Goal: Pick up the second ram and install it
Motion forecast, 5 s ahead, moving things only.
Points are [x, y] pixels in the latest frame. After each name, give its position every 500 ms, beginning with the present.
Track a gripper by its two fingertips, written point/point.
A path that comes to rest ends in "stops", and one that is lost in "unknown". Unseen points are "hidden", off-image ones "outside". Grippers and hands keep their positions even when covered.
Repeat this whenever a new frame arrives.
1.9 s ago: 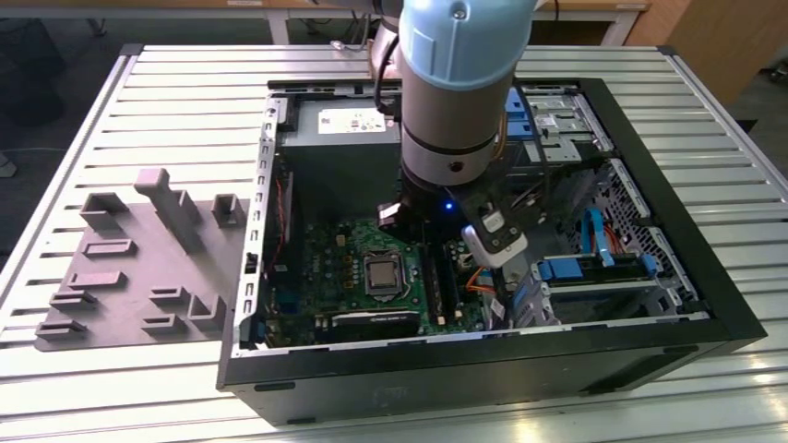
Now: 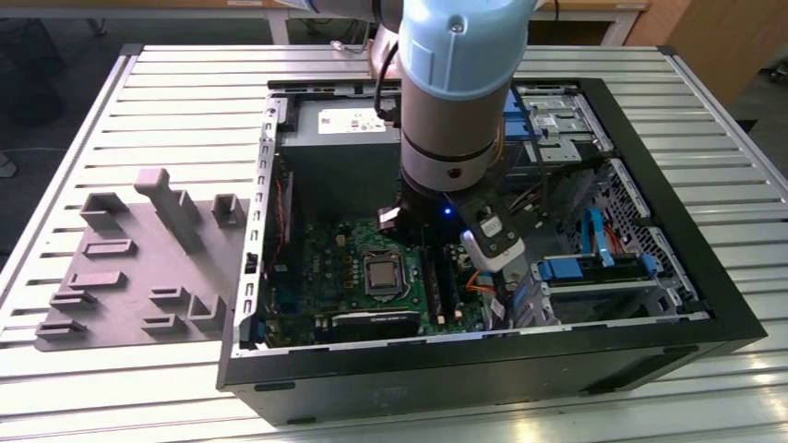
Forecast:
gripper: [433, 256]/[432, 256] [433, 256]/[432, 256] [434, 256]/[430, 256] [436, 256]/[429, 256] [437, 253]/[429, 253] [438, 248]/[430, 248] [439, 243]/[431, 244] stops

